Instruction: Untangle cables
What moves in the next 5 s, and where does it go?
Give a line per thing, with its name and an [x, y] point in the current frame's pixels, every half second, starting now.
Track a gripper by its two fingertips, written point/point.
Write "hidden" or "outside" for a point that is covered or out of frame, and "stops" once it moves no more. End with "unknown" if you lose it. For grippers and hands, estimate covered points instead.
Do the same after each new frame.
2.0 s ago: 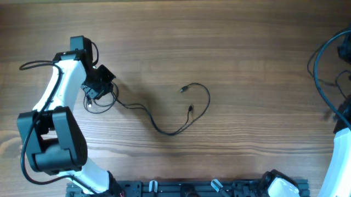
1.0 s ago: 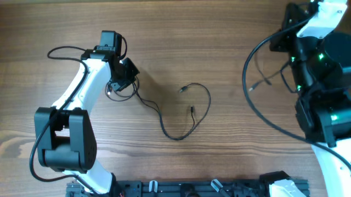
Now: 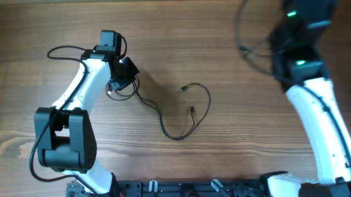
thick black cable: [263, 50] [302, 74] [321, 90] [322, 94] [323, 95] [325, 96] [312, 95] [303, 95] [303, 95] [302, 95] [300, 96]
robot's right gripper: outside outside outside [320, 61]/[334, 83] outside [339, 61]/[342, 89] [331, 22]/[344, 42] [298, 64]/[320, 82] [297, 88]/[320, 105] [297, 97]/[312, 110] [309, 104]/[321, 122]

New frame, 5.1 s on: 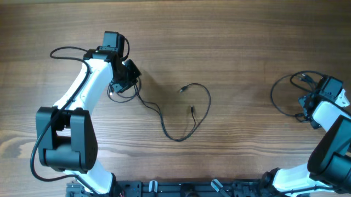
thick black cable: [299, 96] [304, 93] [309, 91] [326, 81] [334, 76] stops
thin wavy black cable: [152, 110] [152, 110] [152, 110] [152, 110] [152, 110] [160, 106] [174, 99] [187, 92] [192, 90] stops
long black USB cable: [162, 109] [162, 109] [162, 109] [162, 109] [162, 109] [169, 106] [180, 101] [191, 95] [196, 93] stops
robot's left gripper: [136, 83]/[136, 83] [136, 83]/[136, 83] [135, 84]/[135, 84] [135, 84]/[135, 84] [135, 84]/[135, 84] [135, 84]/[135, 84] [170, 67]/[171, 66] [168, 68]/[179, 62] [176, 72]/[191, 72] [190, 72]/[206, 76] [188, 72]/[202, 76]
robot's right gripper: [310, 105]/[321, 122] [317, 114]/[319, 117] [322, 108]/[322, 108] outside outside [338, 81]/[349, 105] [276, 51]/[291, 69] [256, 63]/[275, 78] [252, 81]/[269, 97] stops

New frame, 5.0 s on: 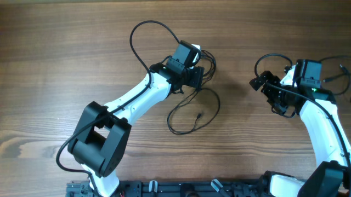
thin wavy black cable: [192, 90] [192, 90] [192, 90] [192, 90] [191, 91] [213, 78] [241, 61] [298, 26] [315, 38] [324, 24] [322, 26]
long black USB cable: [196, 93] [196, 93] [196, 93] [195, 93] [194, 94] [177, 87] [157, 78] [122, 83] [113, 90] [123, 92] [136, 92]
robot's left gripper: [188, 72]/[202, 76] [188, 76]/[202, 80] [194, 80]/[196, 80] [194, 81]/[194, 81] [183, 81]/[183, 81] [184, 83]/[184, 83] [129, 67]/[129, 67] [80, 76]/[80, 76] [81, 84]/[81, 84] [110, 78]/[110, 78] [129, 72]/[129, 72]
robot's right gripper: [251, 82]/[268, 99] [251, 83]/[268, 100] [251, 84]/[268, 101] [232, 89]/[240, 99] [200, 77]/[208, 87] [195, 82]/[195, 82] [267, 48]/[267, 48] outside outside outside outside

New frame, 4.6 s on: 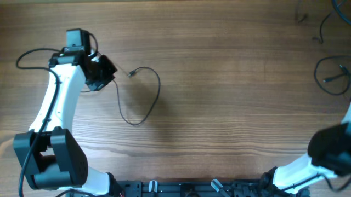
thin wavy black cable: [326, 19] [320, 28] [315, 30] [316, 26] stops
long black USB cable: [125, 92] [139, 92] [144, 92] [144, 91] [160, 92] [181, 94] [194, 94] [194, 93] [194, 93] [202, 83] [211, 70]
robot's left gripper: [115, 77]/[115, 77] [131, 72]/[131, 72] [137, 73]/[137, 73] [137, 72]/[137, 72] [196, 67]/[196, 67] [178, 71]/[178, 71] [161, 70]/[173, 67] [144, 72]/[168, 61] [142, 75]/[165, 64] stops
robot's right gripper: outside outside [325, 6]/[342, 20] [318, 6]/[336, 25] [287, 21]/[306, 40] [274, 33]/[293, 50] [230, 45]/[252, 53] [204, 73]/[225, 73] [200, 75]/[214, 67] [199, 80]/[211, 71] [205, 77]/[205, 77]

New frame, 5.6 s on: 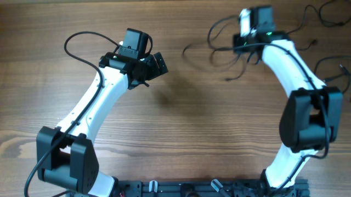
long black USB cable: [222, 55] [248, 34] [242, 30] stops
robot's right gripper: [241, 38]/[241, 38] [269, 10]/[269, 10] [252, 25]/[265, 27] outside/[292, 5] [292, 50]/[330, 58] [285, 103]/[321, 113] [285, 103]/[321, 113] [285, 103]/[321, 113] [285, 103]/[321, 113] [285, 103]/[321, 113] [288, 114]/[325, 123]

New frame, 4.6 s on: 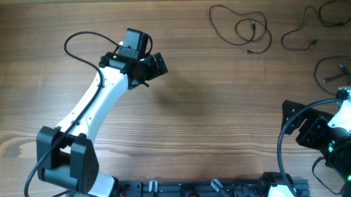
robot's right gripper: [285, 103]/[321, 113] [290, 120]/[328, 129] [291, 180]/[330, 183] [292, 193]/[331, 195] [292, 193]/[332, 195] [305, 167]/[349, 169] [282, 107]/[319, 108] [266, 96]/[292, 100] [264, 98]/[290, 102] stops

